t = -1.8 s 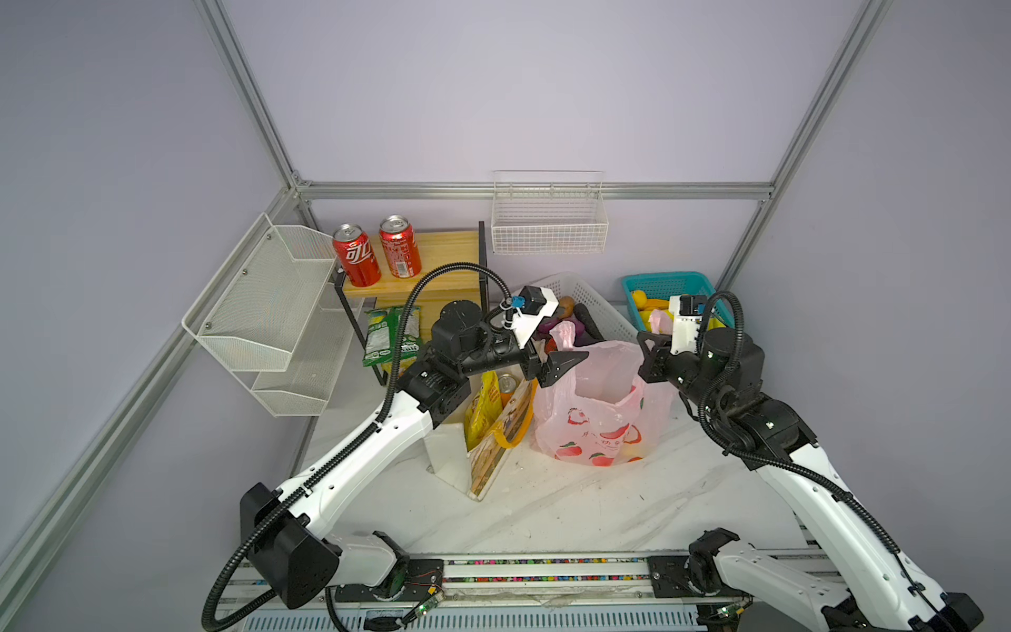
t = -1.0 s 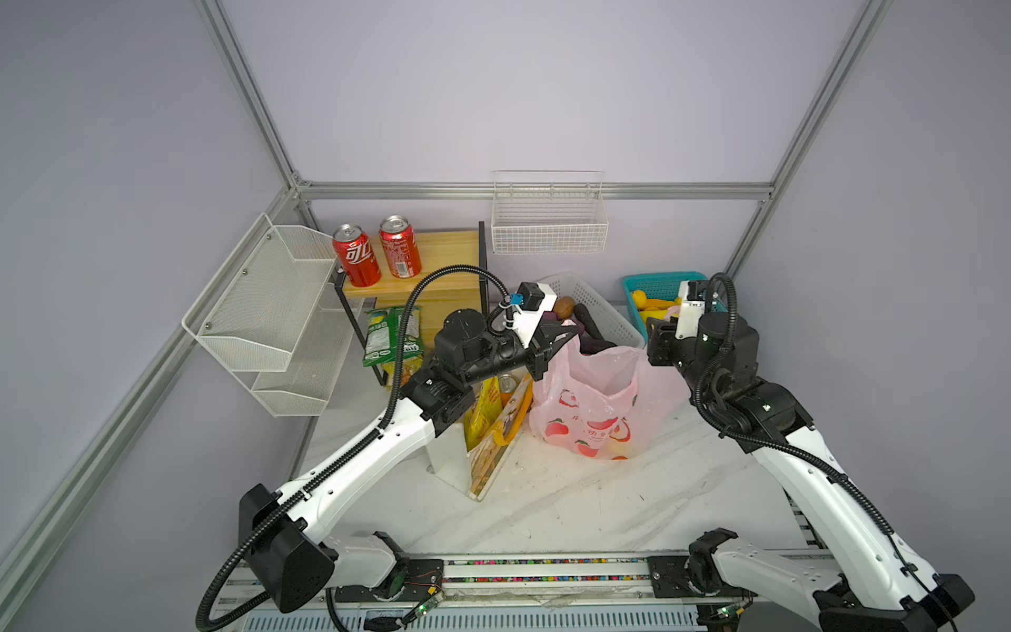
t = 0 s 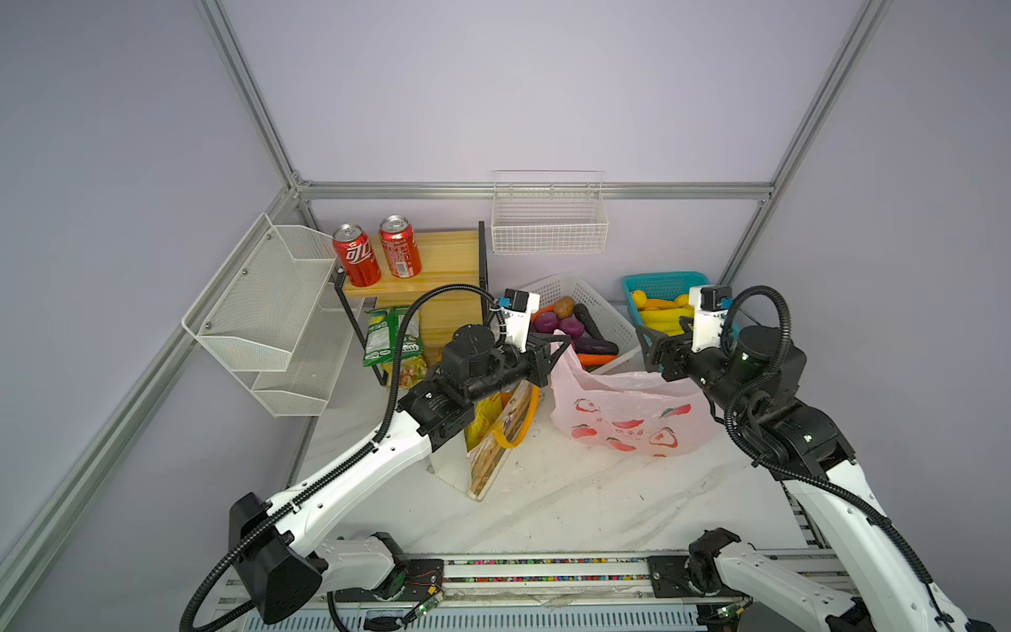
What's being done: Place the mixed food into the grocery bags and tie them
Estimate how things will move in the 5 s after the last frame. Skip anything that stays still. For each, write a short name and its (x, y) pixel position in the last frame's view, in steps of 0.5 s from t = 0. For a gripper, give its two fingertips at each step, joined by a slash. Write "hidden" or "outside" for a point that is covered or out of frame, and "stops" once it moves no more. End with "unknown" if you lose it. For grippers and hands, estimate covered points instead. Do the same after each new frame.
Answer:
pink plastic bag: (632, 411) (610, 415) (612, 414) (601, 417) (611, 417) (615, 419) (613, 420) (615, 418) (612, 407) (614, 406) (600, 401)
robot's left gripper: (568, 338)/(569, 338) (561, 335)/(562, 335) (557, 335)/(558, 335) (557, 340)/(558, 340) (560, 337)/(561, 337) (560, 341)/(572, 348) (569, 342)/(569, 343) (563, 334)/(564, 334) (561, 329)/(561, 329) (543, 319)/(544, 319) (507, 308)/(508, 307)
robot's right gripper: (637, 329)/(677, 320) (592, 371)/(619, 342) (580, 336)/(613, 310) (543, 380)/(568, 350) (548, 386)/(551, 381) (557, 402)/(557, 401) (560, 401)/(562, 397) (543, 405)/(565, 375) (532, 372)/(554, 364) (530, 386)/(562, 373) (543, 382)/(581, 352)

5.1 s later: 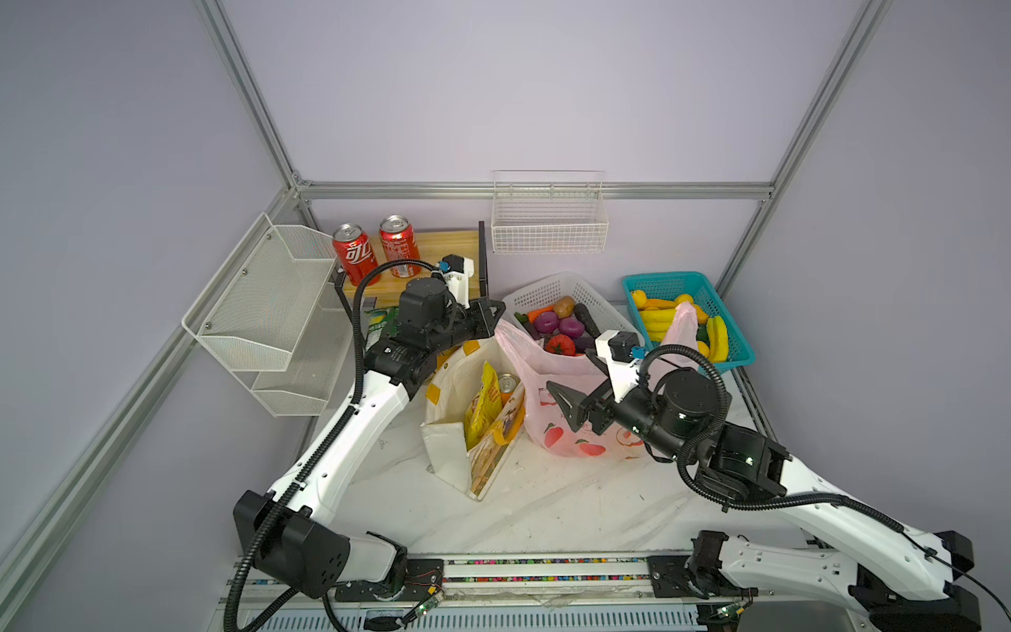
pink plastic bag: (597, 400) (588, 393) (586, 393) (578, 393) (577, 392) (581, 393) stops
robot's left gripper: (504, 306)/(504, 306) (494, 301)/(494, 301) (495, 300)/(496, 300) (463, 294)/(488, 291) (546, 268)/(578, 292) (596, 305)/(620, 323) (616, 302)/(621, 305) stops
robot's right gripper: (548, 384)/(584, 353) (624, 360)/(667, 346) (633, 343)/(665, 341) (614, 344)/(616, 343) (606, 346)/(608, 345) (606, 349)/(608, 348) (603, 351)/(611, 346) (604, 341)/(642, 327) (607, 350)/(627, 345) (598, 356)/(635, 339) (598, 355)/(606, 339)

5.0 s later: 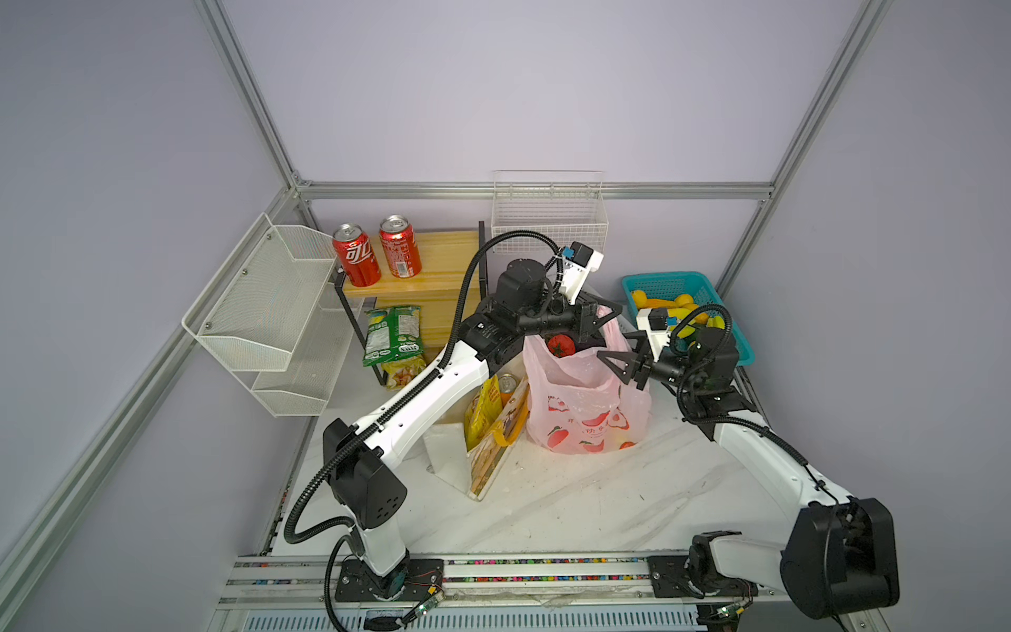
robot's left gripper: (620, 308)/(621, 308) (618, 309)/(619, 310) (618, 308)/(619, 308) (611, 304)/(624, 312) (522, 283)/(547, 311) (523, 351)/(541, 382) (551, 356)/(564, 394) (561, 343)/(571, 377) (564, 339)/(568, 357) (570, 353)/(570, 354) (589, 358)/(589, 359)
robot's right gripper: (598, 355)/(606, 339) (594, 371)/(596, 364) (602, 362)/(611, 343) (607, 347)/(607, 346) stops

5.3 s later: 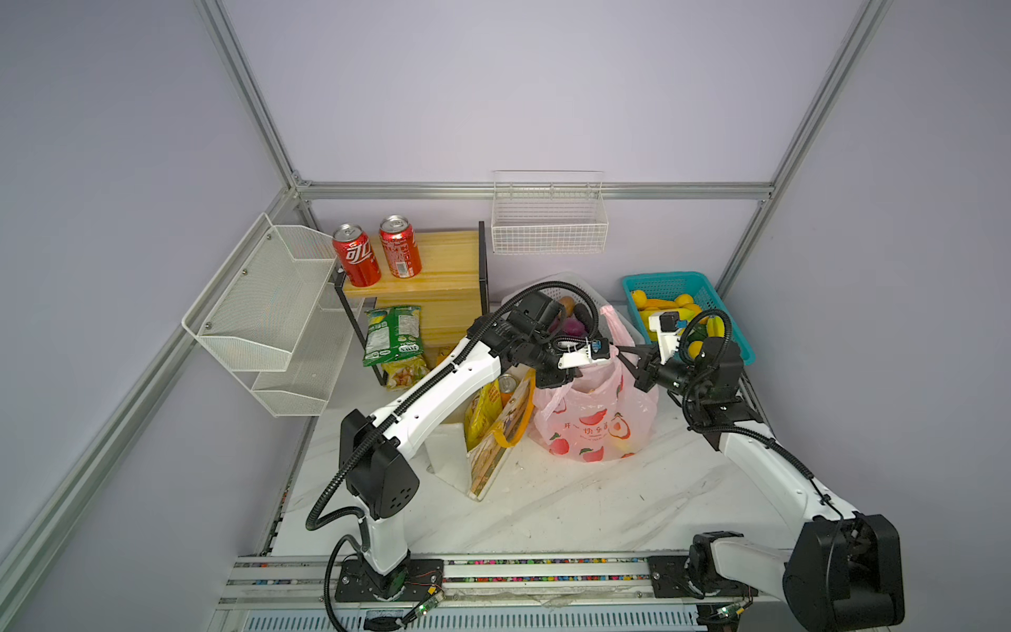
robot's left gripper: (582, 370)/(582, 376) (577, 348)/(580, 374) (578, 340)/(584, 374) (581, 351)/(583, 360) (578, 365)/(578, 366) (587, 368)/(587, 369) (590, 362)/(590, 363) stops
robot's right gripper: (615, 349)/(616, 348) (616, 348)/(617, 347) (616, 348)/(617, 347) (616, 349)/(617, 348) (612, 350)/(613, 349) (608, 354)/(609, 353) (606, 357)/(611, 351) (602, 365)/(613, 346) (598, 367)/(611, 343) (596, 357)/(612, 327) (596, 364)/(603, 339)

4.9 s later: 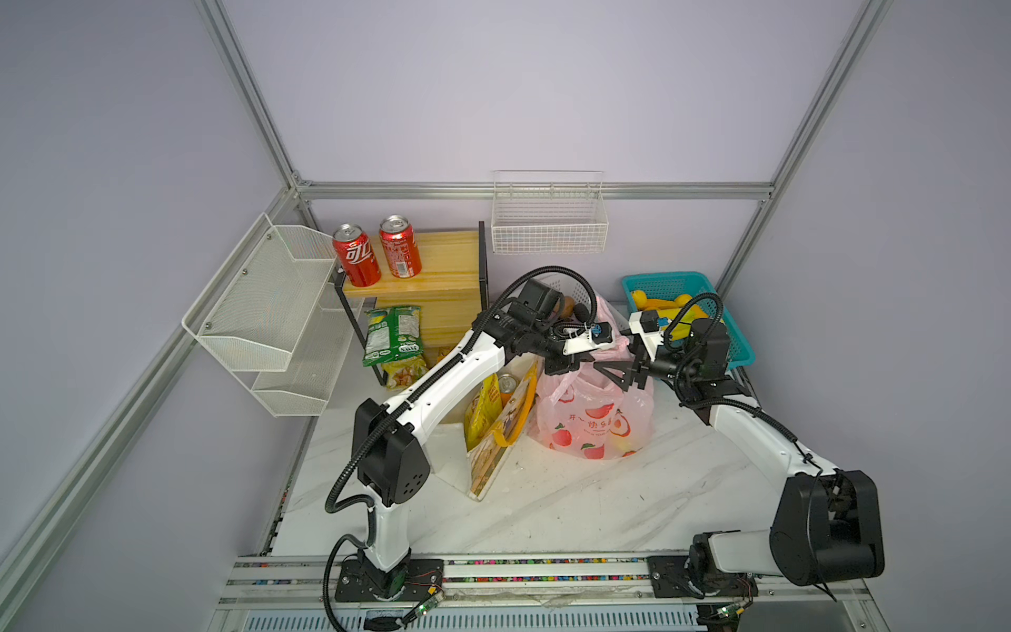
robot's left gripper: (594, 358)/(594, 360) (595, 356)/(595, 357) (594, 345)/(596, 362) (588, 311)/(597, 338) (615, 315)/(620, 327) (616, 317)/(616, 317) (606, 319)/(606, 319) (594, 345)/(595, 345) (604, 368)/(604, 369) stops
robot's right gripper: (595, 365)/(605, 338) (597, 359)/(602, 342) (601, 349)/(601, 348) (604, 360)/(604, 359) (601, 362)/(602, 361) (604, 358)/(606, 355) (605, 358)/(608, 354) (604, 355)/(605, 354) (603, 354)/(605, 352) (604, 363)/(612, 354) (602, 363)/(615, 351)

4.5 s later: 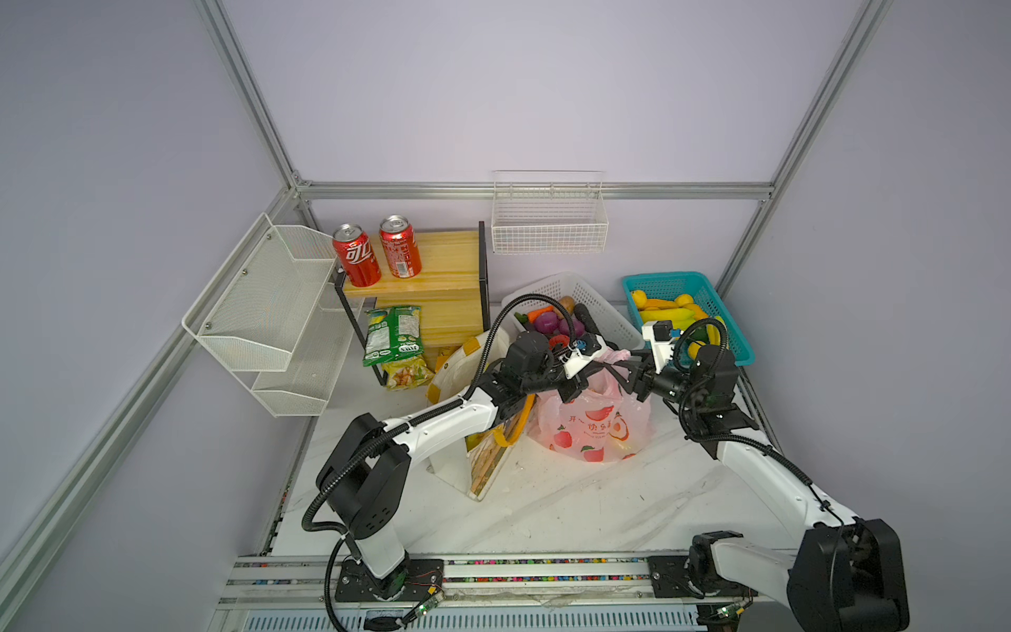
robot's left gripper: (602, 366)/(602, 367) (601, 368)/(601, 369) (599, 368)/(601, 372) (591, 380)/(598, 406) (576, 317)/(585, 347) (590, 348)/(594, 372) (593, 359)/(594, 366) (594, 362)/(594, 363) (594, 362)/(594, 363) (595, 362)/(595, 363) (589, 345)/(591, 361)

